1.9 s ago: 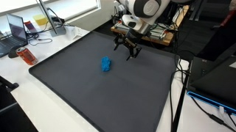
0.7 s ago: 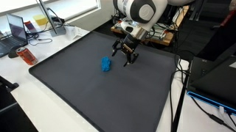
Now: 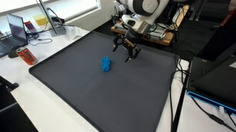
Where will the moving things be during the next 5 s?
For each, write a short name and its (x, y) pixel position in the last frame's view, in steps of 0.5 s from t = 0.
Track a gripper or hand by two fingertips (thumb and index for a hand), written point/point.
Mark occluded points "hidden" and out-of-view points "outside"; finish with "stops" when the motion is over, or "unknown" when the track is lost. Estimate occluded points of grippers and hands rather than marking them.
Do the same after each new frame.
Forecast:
gripper: (115, 52)/(126, 61) (114, 47)/(126, 57) (106, 50)/(119, 59) (101, 50)/(117, 57) (98, 54)/(113, 57) (92, 53)/(108, 55) (87, 54)/(104, 55) (87, 55)/(104, 56) (88, 59)/(104, 57) (94, 62)/(109, 58) (94, 62)/(108, 57)

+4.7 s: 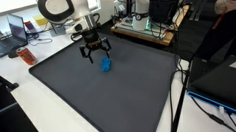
human hand: outside outside (224, 3)/(222, 9) (222, 3)/(220, 10) (219, 2)/(217, 12) (216, 1)/(213, 14) (214, 1)/(208, 15) outside outside outside outside
gripper: (94, 62)/(109, 58) (94, 62)/(108, 58) (97, 64)/(110, 60) (100, 64)/(112, 60) (100, 64)/(113, 59) (99, 64)/(112, 59) (101, 64)/(113, 58) (100, 64)/(113, 57) (95, 60)/(108, 54) (88, 54)/(102, 49) (89, 50)/(103, 46)

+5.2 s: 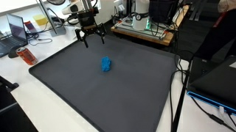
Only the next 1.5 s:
gripper: (89, 47)/(104, 44) (95, 39)/(110, 37) (108, 34)/(123, 33) (114, 33)/(128, 33)

